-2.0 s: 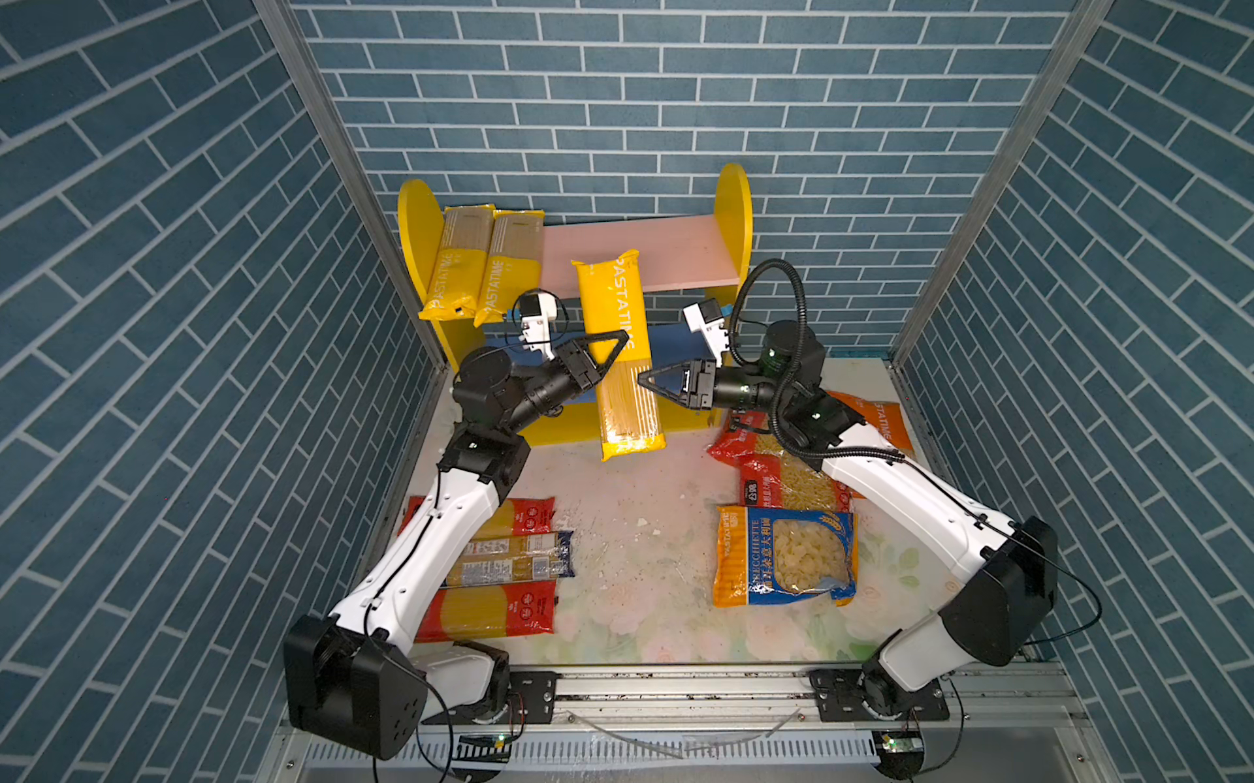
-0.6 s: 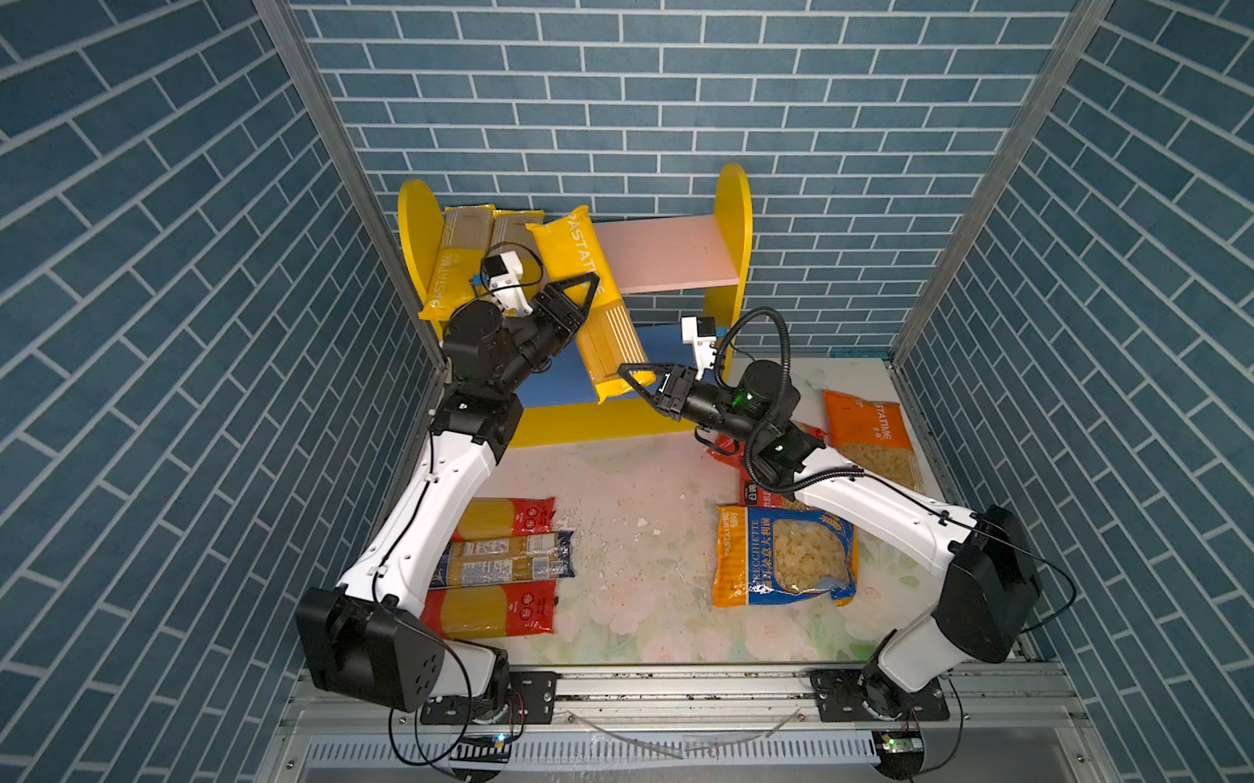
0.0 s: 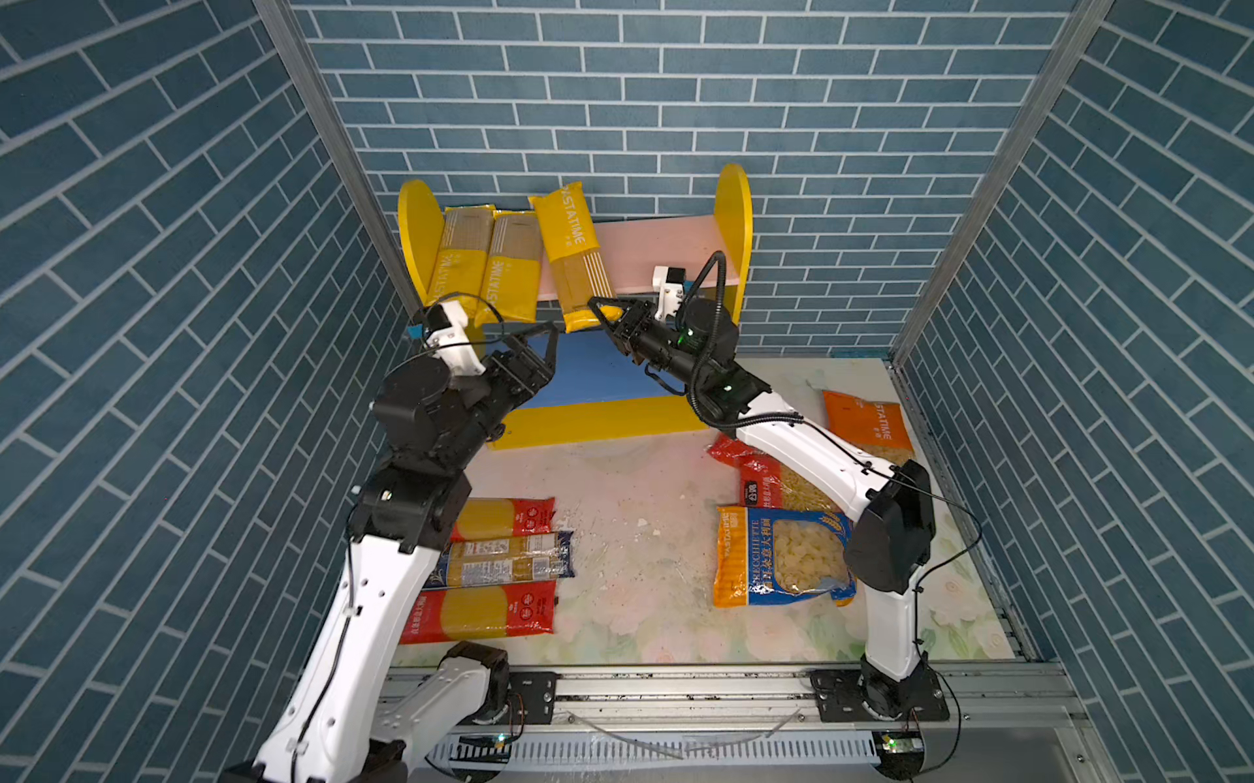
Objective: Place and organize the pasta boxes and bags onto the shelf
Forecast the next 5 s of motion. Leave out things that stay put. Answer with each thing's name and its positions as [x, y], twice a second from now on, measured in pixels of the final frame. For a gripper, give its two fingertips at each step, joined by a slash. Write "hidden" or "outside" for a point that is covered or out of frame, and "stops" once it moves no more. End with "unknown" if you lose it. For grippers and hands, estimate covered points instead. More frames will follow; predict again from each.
robot's left gripper: [526, 347]/[554, 326] [445, 411]/[492, 387] [467, 406]/[512, 385] [477, 405]/[520, 384] [477, 407]/[520, 387] [476, 409]/[519, 389] [486, 441]/[528, 423] [493, 495]/[533, 475] [493, 549]/[530, 524] [497, 537]/[536, 514] [502, 506]/[542, 486]
robot's right gripper: [589, 301]/[592, 306] [554, 292]/[557, 298] [557, 284]/[566, 298] [564, 279]/[573, 294] [561, 287]/[565, 294] [547, 286]/[559, 307] [587, 345]/[604, 360] [590, 443]/[611, 447] [565, 541]/[588, 540] [544, 542]/[558, 542] [566, 539]/[569, 539]

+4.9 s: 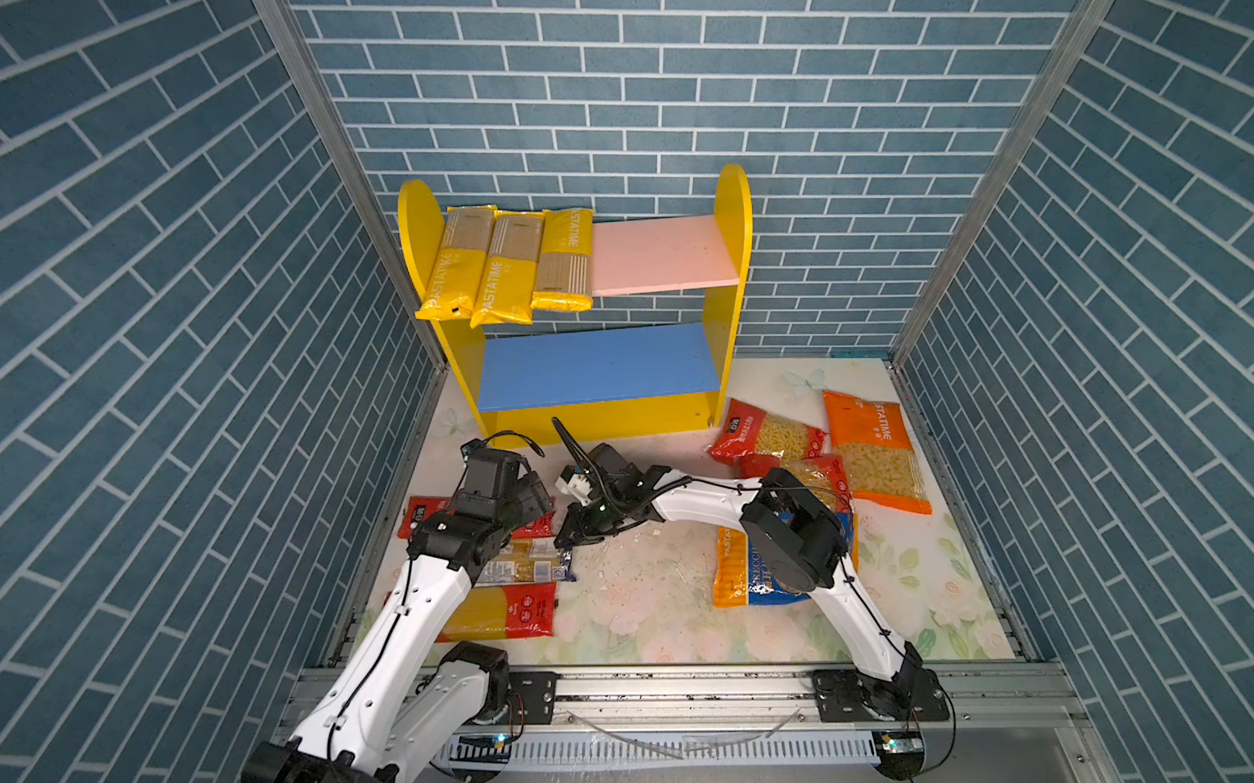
blue-ended spaghetti bag: [500, 562] [556, 529] [612, 496] [654, 477] [681, 479] [657, 505] [651, 519] [653, 519] [645, 523] stops
robot's left gripper: [501, 508]/[541, 488] [540, 492]/[581, 479] [554, 500]/[594, 488] [555, 518]/[595, 505] [586, 527]/[623, 515] [575, 519]/[611, 505] [589, 534]/[626, 522] [596, 536]/[633, 526] [604, 536]/[634, 527] [612, 535]/[637, 528] [616, 532]/[635, 525]
robot's right gripper: [557, 544]/[560, 543] [629, 515]/[632, 515] [669, 496]/[671, 496] [691, 488]/[693, 488] [727, 486]/[728, 485] [674, 561]/[681, 550] [681, 529]/[699, 518] [665, 536]/[681, 533] [663, 536]/[678, 535] [654, 542]/[671, 541] [644, 530]/[661, 534]

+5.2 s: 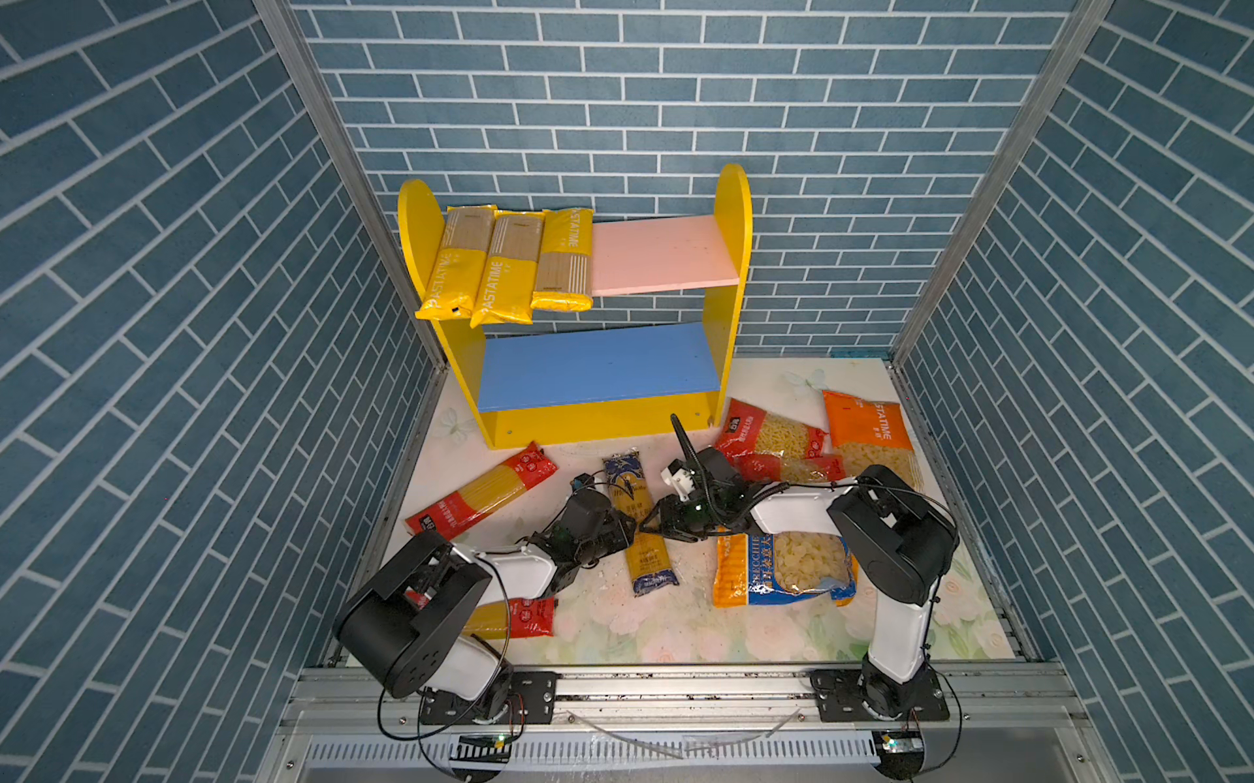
blue-ended spaghetti bag: [639, 523] [635, 523] [635, 523] [637, 524] [647, 515] [650, 489] [644, 468] [646, 452] [642, 443] stops
robot's left gripper: [622, 530]/[636, 525] [618, 534]/[630, 529] [620, 534]/[630, 530] [609, 534]/[623, 529] [587, 517]/[616, 504] [604, 487]/[632, 473] [627, 449]/[647, 441] [644, 427]/[650, 424] [646, 410]/[653, 408] [640, 405]/[649, 402] [632, 409]/[640, 406]
robot's right gripper: [639, 530]/[654, 534] [640, 529]/[656, 536] [637, 529]/[649, 534] [639, 529]/[643, 531] [651, 526]/[654, 526] [657, 502]/[659, 502] [648, 480]/[650, 480] [651, 467]/[653, 467] [652, 454]/[654, 454] [636, 451]/[643, 451] [631, 456]/[640, 454]

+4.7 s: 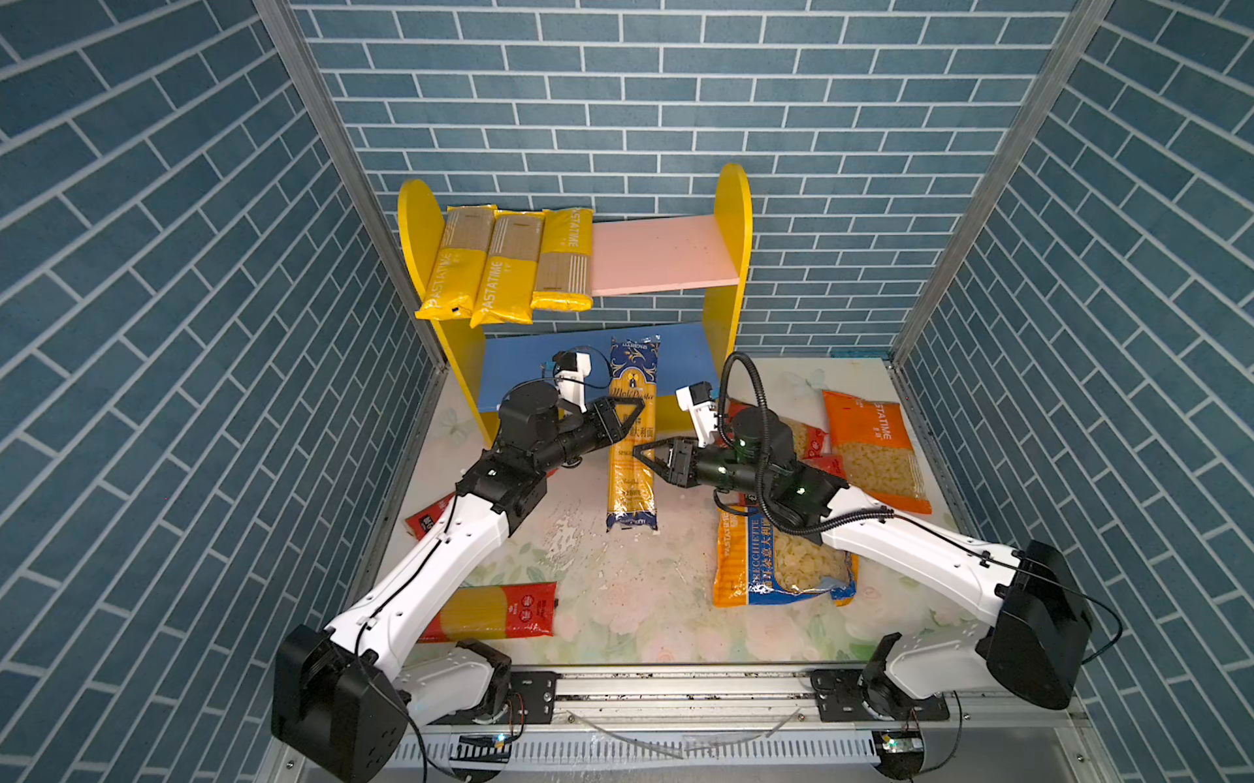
blue-ended spaghetti bag: [633, 433] [631, 450] [647, 456] [662, 392] [659, 360] [636, 334] [629, 289] [618, 252] stops
robot's left gripper: [636, 406]/[644, 403] [637, 420]/[644, 418] [652, 425]/[659, 424] [671, 353]/[678, 351] [653, 329]/[660, 326] [629, 310]/[636, 306] [593, 283]/[618, 265] [536, 313]/[569, 298] [533, 346]/[568, 332] [529, 370]/[565, 359] [524, 419]/[561, 410]
robot's right gripper: [634, 452]/[641, 452] [636, 468]/[644, 466] [653, 487]/[668, 481] [667, 494]/[681, 490] [651, 438]/[662, 434] [645, 404]/[649, 405] [629, 341]/[633, 344] [612, 296]/[615, 303] [595, 272]/[603, 289] [596, 285]/[611, 306] [603, 328]/[621, 342]

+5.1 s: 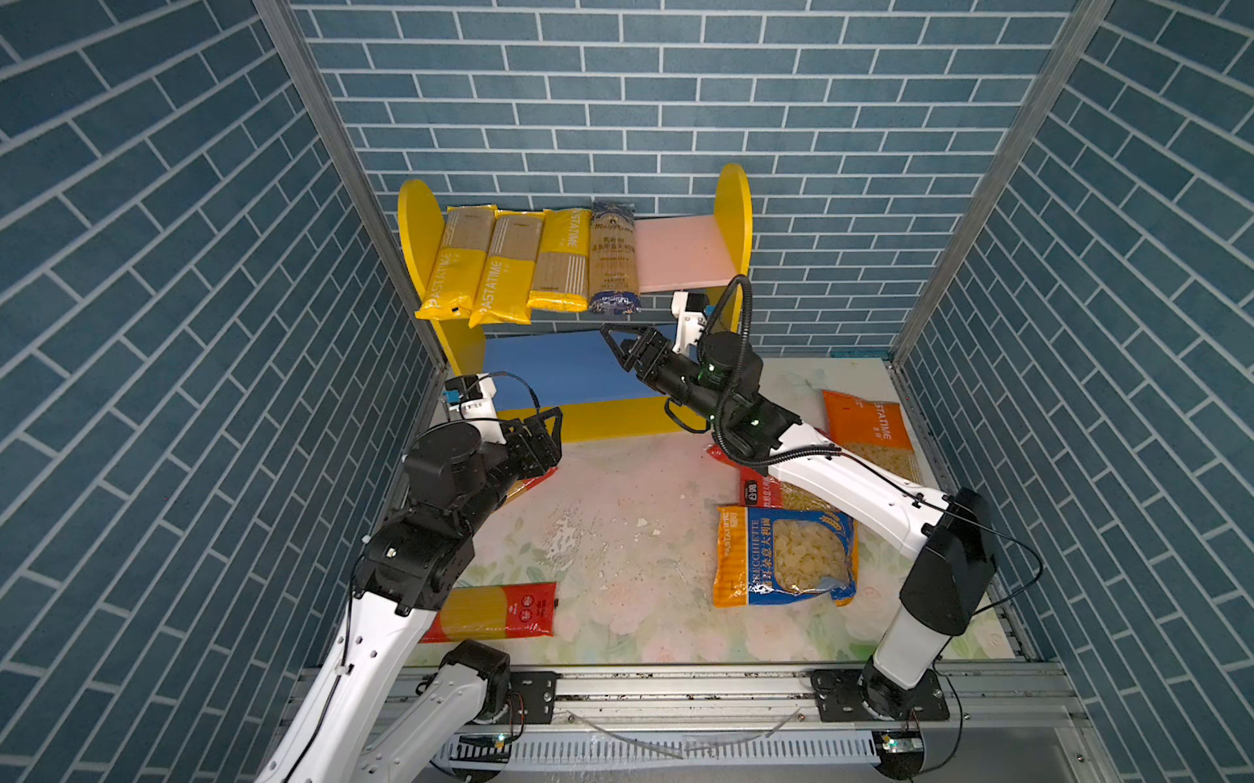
red spaghetti bag: [468, 613] [468, 613] [468, 613] [468, 613] [473, 611] [539, 583] [610, 580] [615, 579] [612, 579] [624, 567] [640, 524]
robot's left gripper: [523, 421]/[560, 412] [517, 490]/[555, 478] [488, 510]/[529, 493] [480, 506]/[522, 489] [482, 504]/[525, 487] [500, 496]/[541, 482] [550, 532]/[588, 522] [577, 596]/[615, 594] [595, 595]/[611, 592] [591, 573]/[609, 569] [584, 511]/[618, 505]
robot's right gripper: [603, 330]/[620, 343] [599, 462]/[624, 458] [576, 574]/[600, 564] [548, 590]/[567, 586] [541, 600]/[548, 599] [614, 556]/[614, 556] [675, 580]/[688, 579] [634, 561]/[654, 555] [618, 575]/[630, 573] [626, 567]/[629, 567] [654, 519]/[657, 519]

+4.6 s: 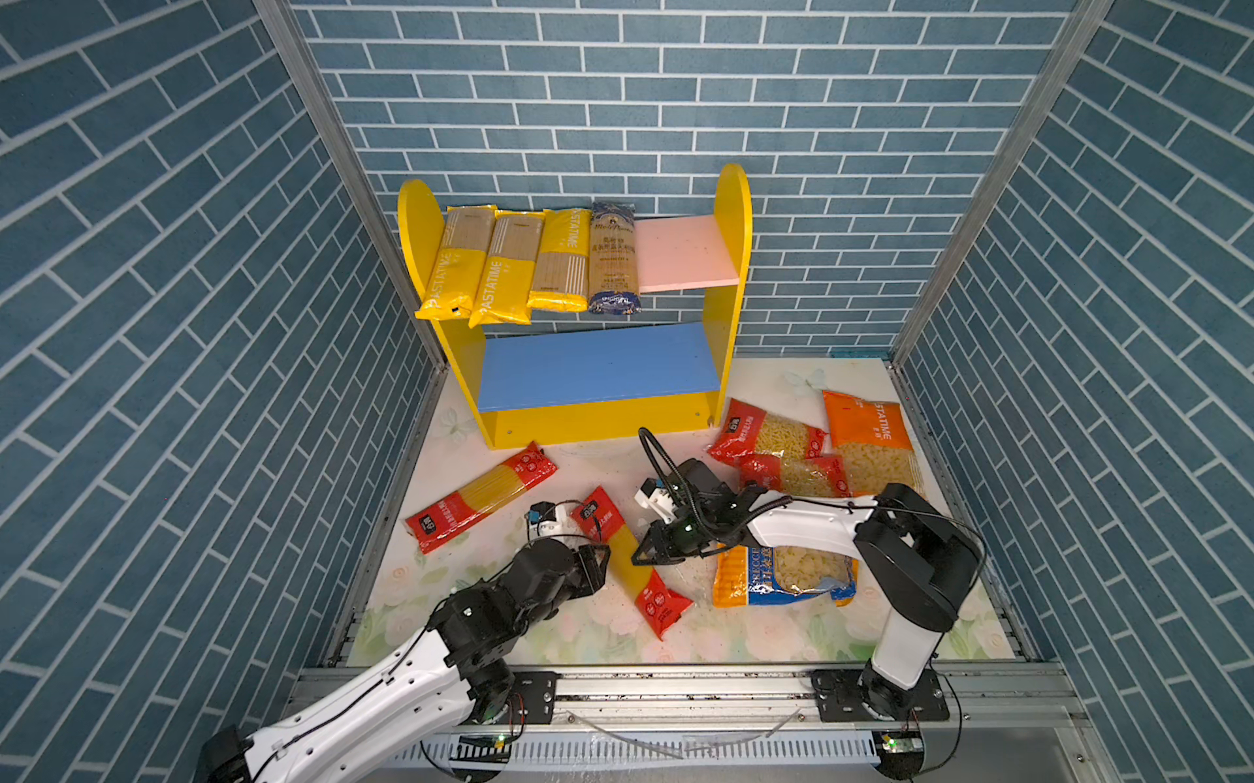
red spaghetti bag: [631, 562] [644, 510] [657, 458] [658, 432] [662, 418] [662, 398] [657, 365] [657, 334] [660, 302] [665, 269] [667, 249]
robot's left gripper: [587, 556]/[609, 551] [591, 497]/[626, 492] [635, 440]/[661, 439] [639, 410]/[659, 410] [653, 378]/[659, 379] [659, 368]/[664, 367] [648, 303]/[654, 301] [644, 307]/[650, 302] [642, 268]/[659, 252] [603, 271]/[630, 249] [574, 316]/[603, 297]
robot's right gripper: [634, 560]/[636, 560] [662, 512]/[664, 511] [668, 471]/[670, 470] [666, 452]/[667, 451] [673, 425]/[674, 425] [679, 412]/[690, 408] [686, 432]/[701, 429] [677, 395]/[684, 396] [684, 358]/[685, 360] [673, 310]/[677, 315] [663, 275]/[666, 282]

